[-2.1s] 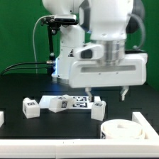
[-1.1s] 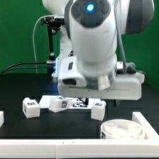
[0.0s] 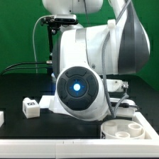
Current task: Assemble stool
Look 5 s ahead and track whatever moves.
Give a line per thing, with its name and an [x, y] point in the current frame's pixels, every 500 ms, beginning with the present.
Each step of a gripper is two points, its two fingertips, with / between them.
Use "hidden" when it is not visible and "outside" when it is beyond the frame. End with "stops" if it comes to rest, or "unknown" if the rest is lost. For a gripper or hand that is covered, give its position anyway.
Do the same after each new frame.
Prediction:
white stool leg: hidden hidden [104, 104] [113, 91] [116, 95] [119, 99] [126, 103] [129, 105] [125, 107] [122, 109] [124, 111]
gripper: [86, 110]/[109, 112] [89, 110]/[107, 112] [97, 106]/[109, 106] [106, 92]/[119, 92] [109, 88]/[124, 87] [110, 92]/[126, 91] [122, 96]/[137, 95] [124, 94]/[138, 94] [127, 94]/[139, 94] [114, 101]/[126, 101] [121, 102]/[133, 102]

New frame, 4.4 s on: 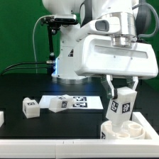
white stool leg: [122, 108] [124, 111] [126, 114] [127, 116] [126, 117] stops
gripper: [115, 99]/[127, 99] [120, 103]/[132, 103] [122, 103]/[133, 103] [120, 110]/[132, 109] [119, 110]/[131, 110] [118, 111]/[140, 109] [121, 111]/[145, 106] [125, 111]/[138, 103] [133, 112]/[130, 104] [137, 114]/[120, 105] [132, 117]/[117, 107]

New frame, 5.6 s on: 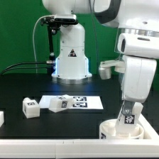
white stool leg: [129, 119] [133, 120] [135, 120] [136, 119] [137, 118] [136, 119] [136, 119] [136, 119] stops
gripper: [127, 114]/[126, 110] [128, 115]/[136, 112] [126, 113]/[141, 112] [128, 112]/[144, 113] [133, 109]/[147, 113] [136, 110]/[144, 116] [140, 110]/[142, 117] [143, 111]/[141, 118] [140, 97]/[152, 109] [135, 99]/[156, 107] [127, 101]/[158, 100]

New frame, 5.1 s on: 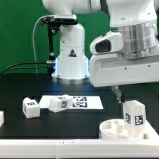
white stool leg: [135, 119] [135, 119] [135, 119] [135, 119] [137, 119] [140, 120] [141, 120] [140, 121] stops
gripper: [126, 102]/[157, 100] [122, 105]/[150, 100] [121, 114]/[148, 108] [127, 112]/[142, 110] [132, 109]/[147, 111] [136, 110]/[146, 114] [141, 109]/[143, 115] [144, 109]/[140, 116] [140, 104]/[152, 113] [136, 105]/[158, 111] [133, 106]/outside

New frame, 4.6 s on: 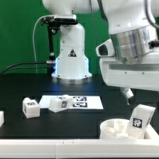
white stool leg: [140, 121] [140, 121] [140, 121] [140, 121] [139, 122] [135, 123] [131, 124] [124, 124] [116, 123] [114, 123] [114, 122]
gripper: [135, 105]/outside [132, 107]/outside [131, 110]/[158, 103] [131, 113]/[151, 104] [133, 119]/[145, 111] [132, 118]/[144, 114] [119, 118]/[136, 118] [118, 116]/[135, 117] [109, 114]/[123, 117] [100, 111]/[124, 116] [93, 97]/[121, 101]

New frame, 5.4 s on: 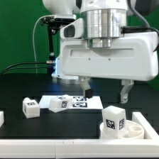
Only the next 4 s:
gripper: [90, 98]/[118, 102] [76, 94]/[103, 96] [63, 95]/[87, 98] [59, 94]/[81, 97] [46, 96]/[71, 97] [43, 98]/[68, 97] [27, 102]/[51, 99] [23, 105]/[48, 102] [25, 108]/[49, 104]

